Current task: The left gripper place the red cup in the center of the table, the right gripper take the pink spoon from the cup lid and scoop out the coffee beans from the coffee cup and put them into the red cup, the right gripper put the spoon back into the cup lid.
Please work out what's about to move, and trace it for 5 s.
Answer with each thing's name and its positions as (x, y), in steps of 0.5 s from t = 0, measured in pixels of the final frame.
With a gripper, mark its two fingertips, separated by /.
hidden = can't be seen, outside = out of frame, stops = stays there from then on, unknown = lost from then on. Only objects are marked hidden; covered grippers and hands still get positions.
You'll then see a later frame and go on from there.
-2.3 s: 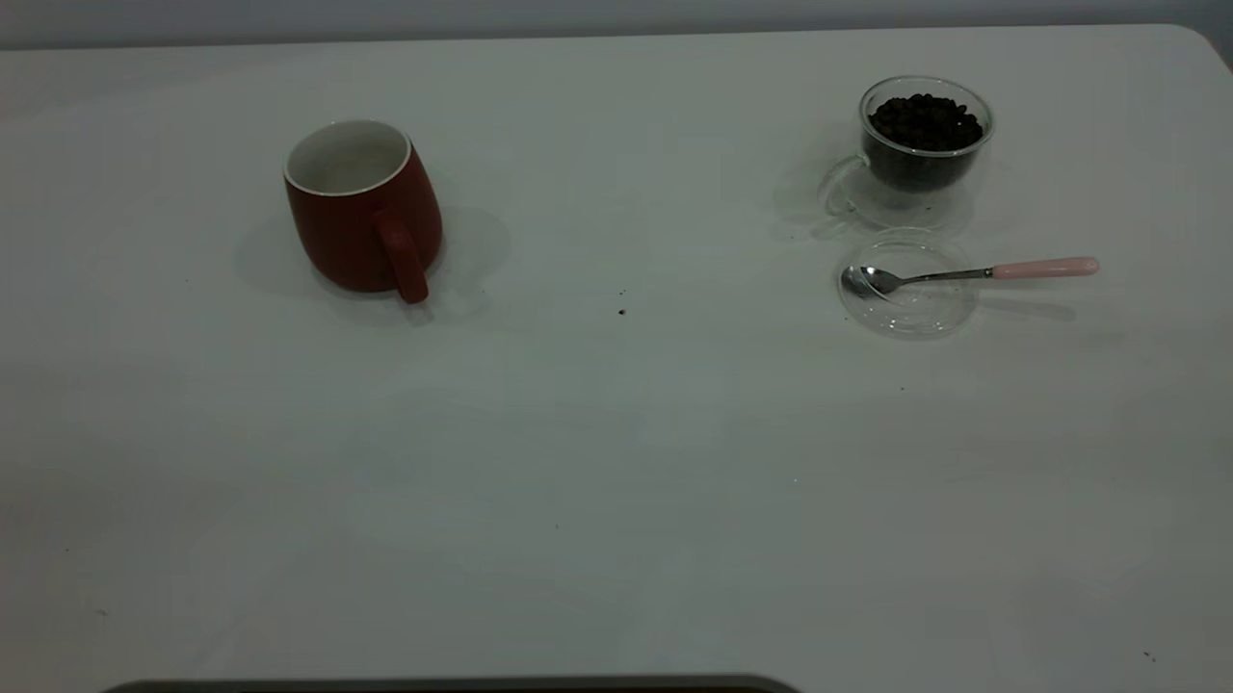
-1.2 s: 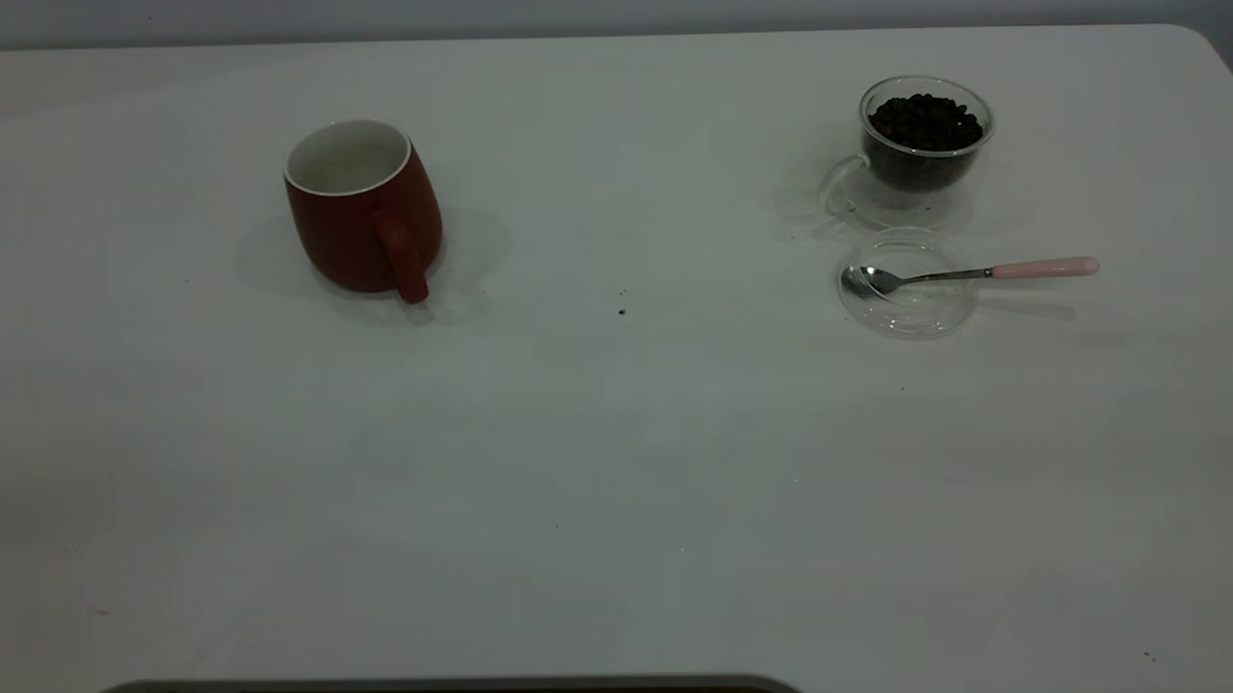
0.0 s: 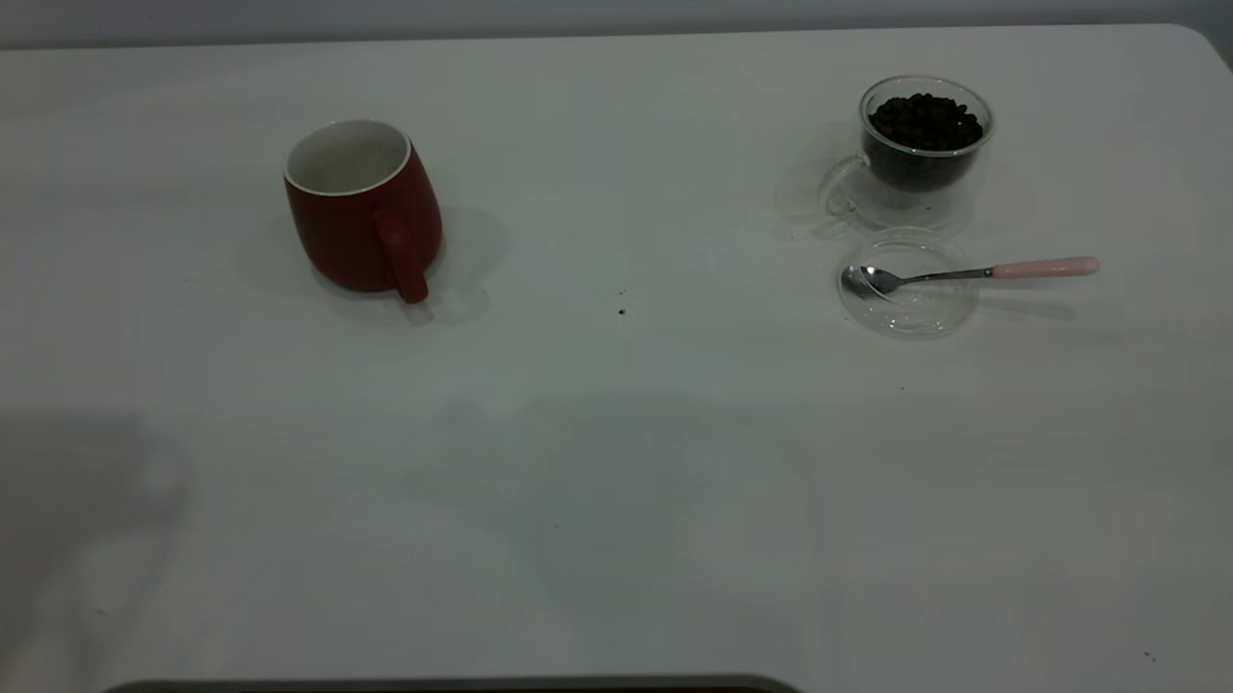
red cup: (364, 208) (364, 208) (364, 208) (364, 208) (394, 206) (487, 207) (546, 208) (564, 208) stops
robot's left gripper: outside outside (130, 82)/(169, 122) (247, 145)/(249, 182) (301, 179)/(299, 216) (413, 158)/(409, 199) (483, 156)/(482, 198) (373, 131)/(384, 165) outside outside outside

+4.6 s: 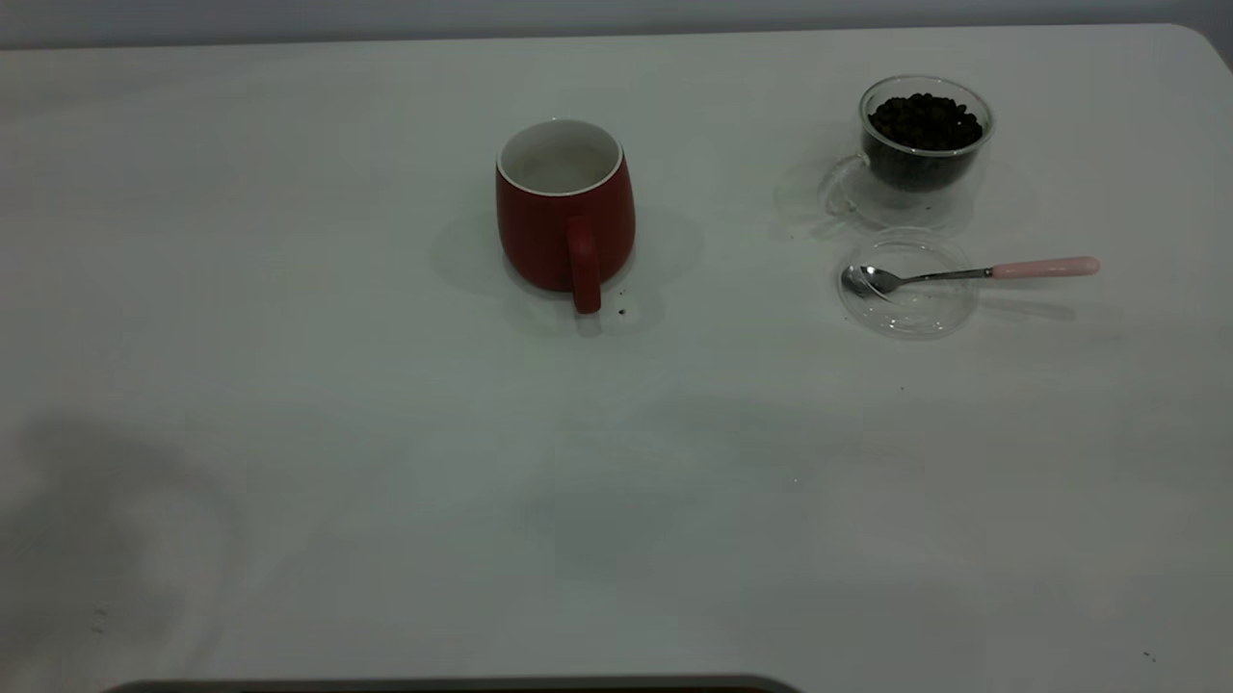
robot's right gripper: outside outside outside outside outside outside outside (1164, 62)/outside (1165, 97)/outside (1162, 142)/(1197, 191) (1117, 223)/(1144, 273)

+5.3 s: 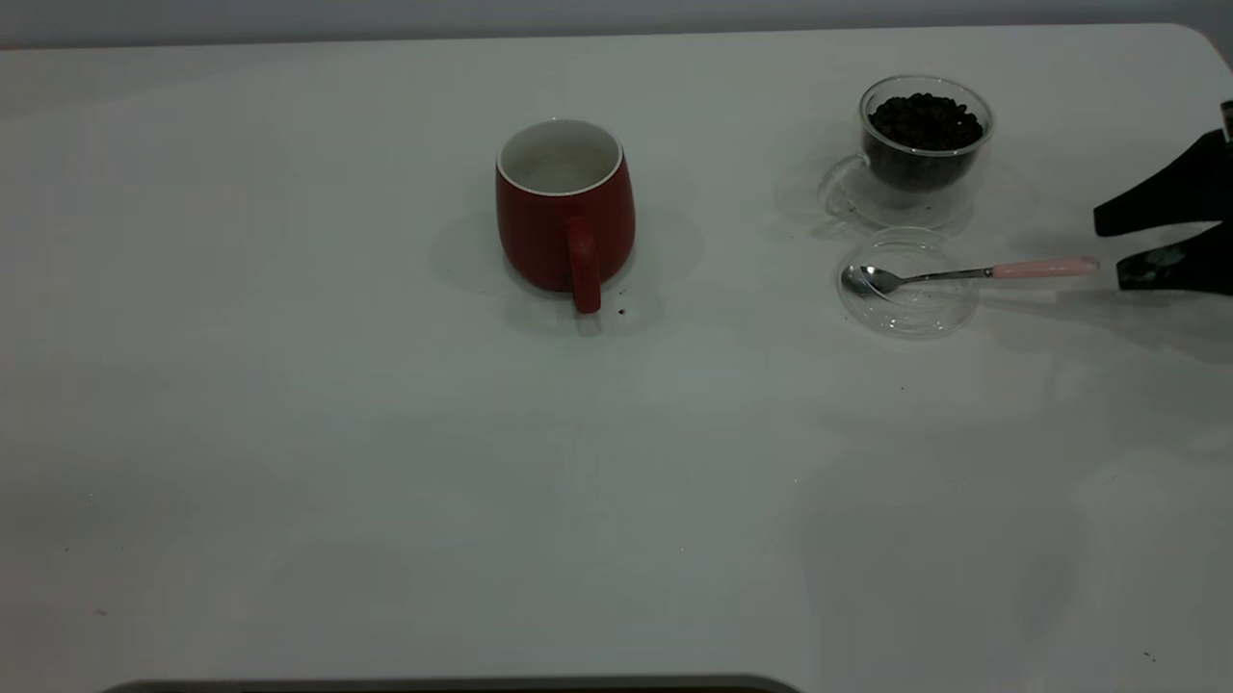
pink-handled spoon: (969, 273) (969, 273) (961, 273) (958, 273) (957, 273) (956, 272) (958, 267) (991, 213) (1016, 159) (1027, 121) (1038, 83)
robot's right gripper: (1101, 225)/(1124, 276) (1083, 223)/(1099, 276) (1056, 224)/(1073, 276) (1053, 231)/(1073, 281) (1003, 237)/(1019, 290) (999, 248)/(1016, 298) (1004, 266)/(1007, 275) (1064, 214)/(1067, 224) (1112, 39)/(1114, 50) (1119, 49)/(1124, 59) (1097, 59)/(1103, 68)

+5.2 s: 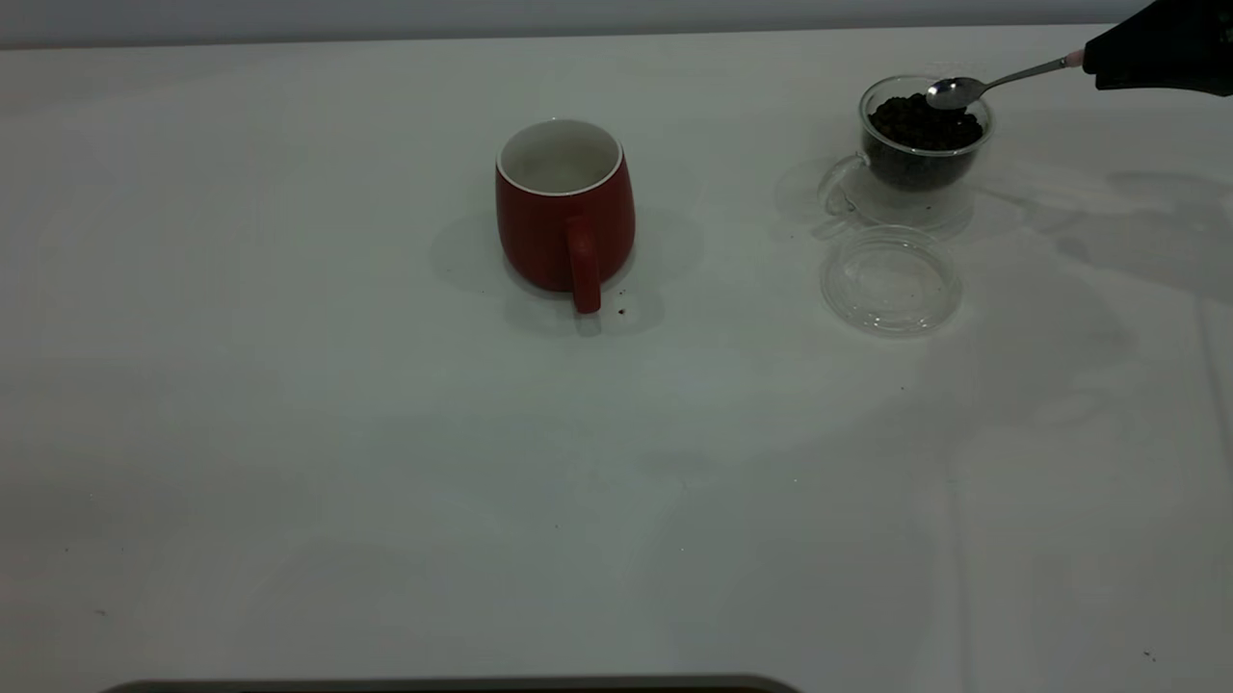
pink-handled spoon: (1042, 67) (1031, 91) (1019, 116) (1028, 101) (1043, 81) (1055, 75) (950, 82) (842, 88) (744, 88) (685, 87) (665, 93)
spoonful of coffee beans: (929, 125) (928, 127) (927, 129) (928, 118) (939, 89) (951, 76) (847, 90) (741, 101) (645, 100) (588, 102) (570, 120)
robot's right gripper: (1097, 62)/(1102, 71) (1056, 106)/(1061, 115) (1064, 110)/(1069, 121) (1080, 94)/(1084, 106) (1109, 76)/(1110, 89) (1121, 75)/(1121, 89) (1014, 78)/(1016, 92) (907, 86)/(910, 99) (813, 77)/(817, 90) (717, 71)/(721, 85) (706, 115)/(712, 124)

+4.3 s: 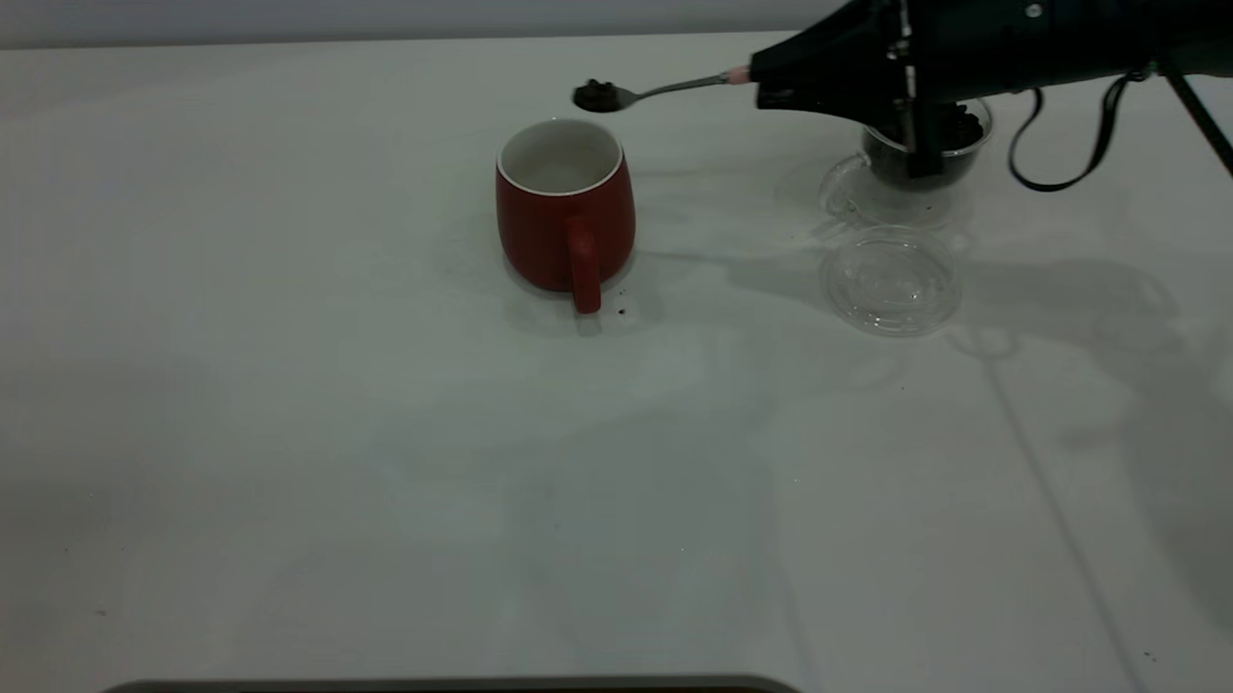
pink-handled spoon: (694, 85) (674, 90) (655, 86) (714, 45) (891, 89) (992, 232) (976, 262) (956, 268) stops
spoonful of coffee beans: (595, 94) (578, 112) (564, 125) hidden hidden hidden hidden hidden hidden hidden hidden
robot's right gripper: (762, 72)/(765, 85) (694, 105)/(699, 117) (708, 54)/(715, 61) (738, 44)/(744, 51) (1019, 82)/(1023, 90) (1056, 222)/(1061, 231) (1035, 256)/(1041, 267) (1027, 246)/(1054, 289) (1028, 211)/(1064, 248) (1080, 1)/outside outside

